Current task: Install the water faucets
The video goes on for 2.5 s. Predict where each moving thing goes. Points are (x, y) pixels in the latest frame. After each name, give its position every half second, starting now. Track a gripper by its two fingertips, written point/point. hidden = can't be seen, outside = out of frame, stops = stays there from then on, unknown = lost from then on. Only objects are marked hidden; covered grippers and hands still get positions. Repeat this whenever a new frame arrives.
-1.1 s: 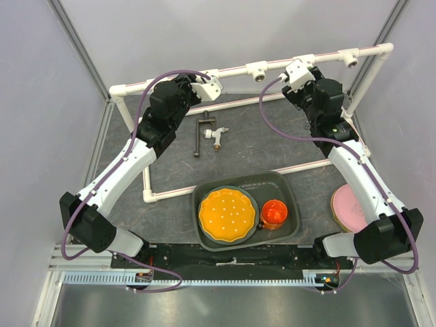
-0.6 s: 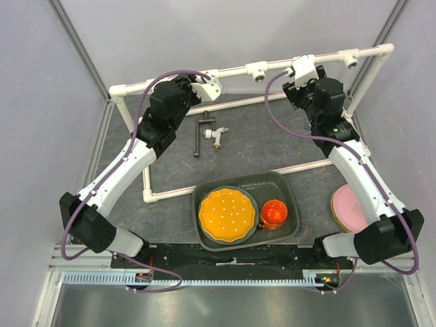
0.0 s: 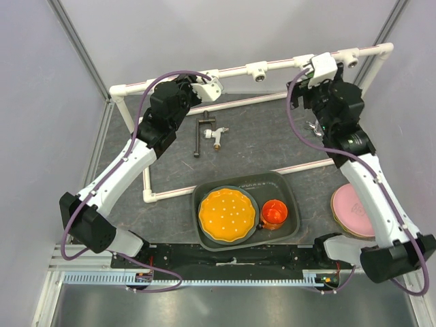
robot's left gripper: (187, 75)/(193, 83) (187, 75)/(194, 83) (188, 74)/(197, 83) (173, 69)/(198, 79) (124, 103)/(150, 103) (106, 157)/(133, 154)
robot's right gripper: (291, 85)/(320, 73) (305, 94)/(338, 83) (332, 129)/(369, 123) (344, 152)/(379, 154) (342, 160)/(374, 165) (347, 162)/(376, 171)

